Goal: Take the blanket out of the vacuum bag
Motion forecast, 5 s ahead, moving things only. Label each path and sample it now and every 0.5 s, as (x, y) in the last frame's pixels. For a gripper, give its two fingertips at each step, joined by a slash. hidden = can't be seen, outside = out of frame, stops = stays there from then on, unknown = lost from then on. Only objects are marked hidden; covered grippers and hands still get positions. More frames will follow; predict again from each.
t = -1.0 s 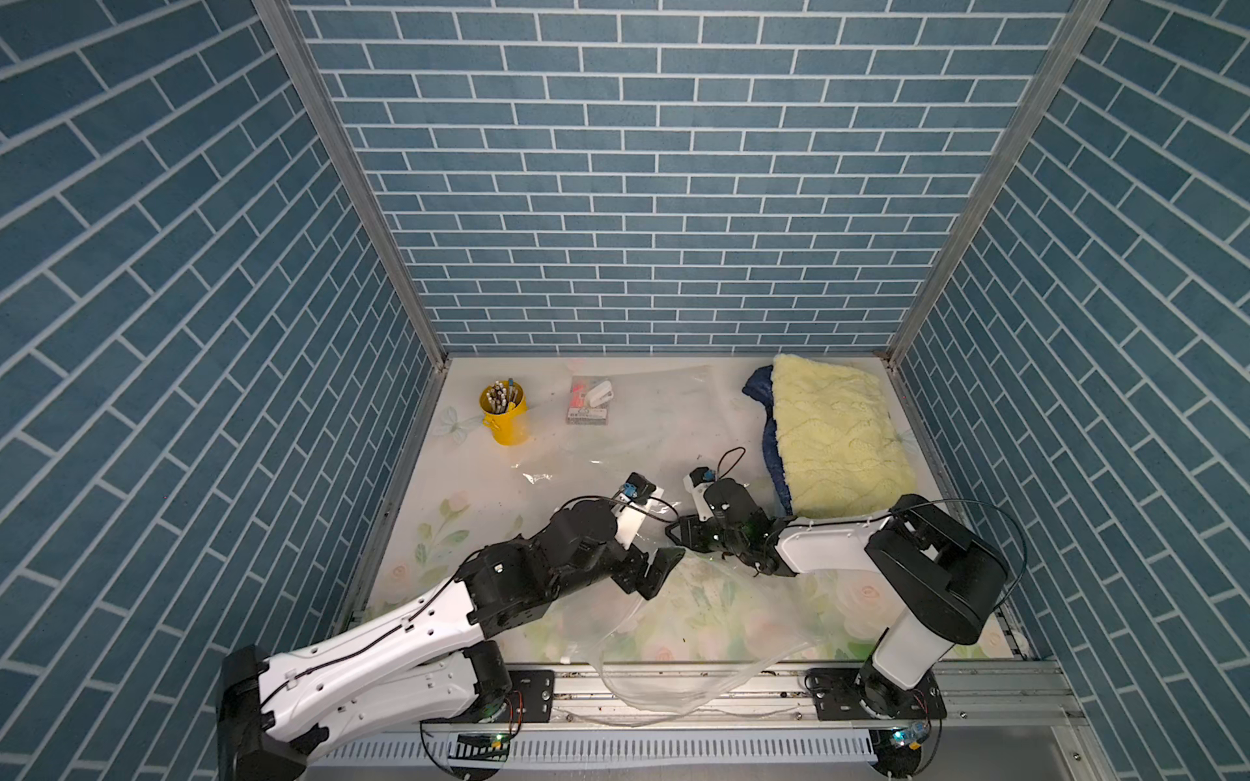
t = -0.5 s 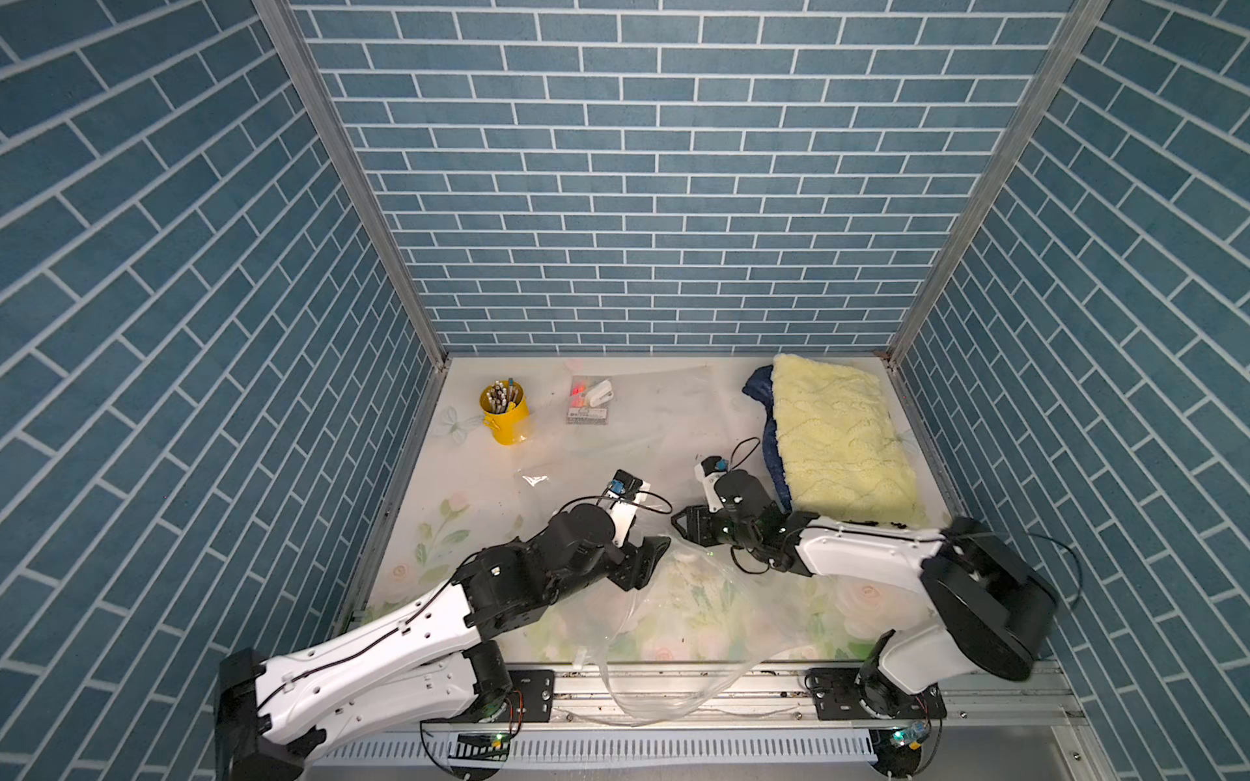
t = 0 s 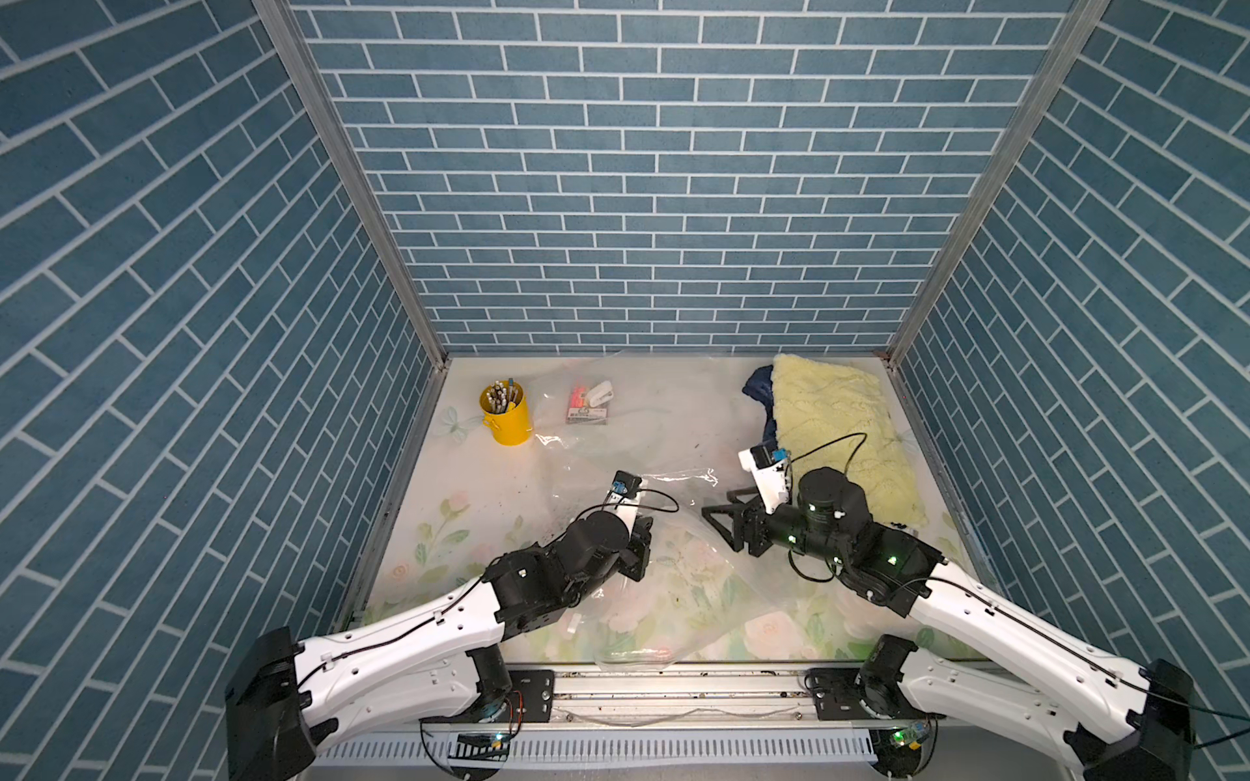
yellow fluffy blanket: (842, 441) (842, 441) (842, 441) (842, 441) (842, 441) (842, 441) (841, 442) (834, 442) (818, 437) stops
grey folded cloth with white pompom: (844, 523) (844, 523) (844, 523) (844, 523) (844, 523) (844, 523) (844, 524) (840, 524) (824, 519) (818, 523) (812, 528)
left gripper: (637, 519)/(650, 519) (646, 526)/(670, 523) (651, 531)/(682, 525) (623, 524)/(662, 513) (557, 489)/(631, 464) (497, 476)/(577, 442) (455, 483)/(512, 451) (459, 480)/(516, 452) stops
right gripper: (701, 512)/(728, 494) (701, 515)/(724, 503) (704, 515)/(723, 508) (728, 501)/(742, 491) (783, 467)/(788, 440) (849, 453)/(858, 421) (907, 461)/(930, 441) (888, 469)/(905, 453) (873, 461)/(886, 442) (865, 454)/(880, 448) (852, 462)/(874, 457)

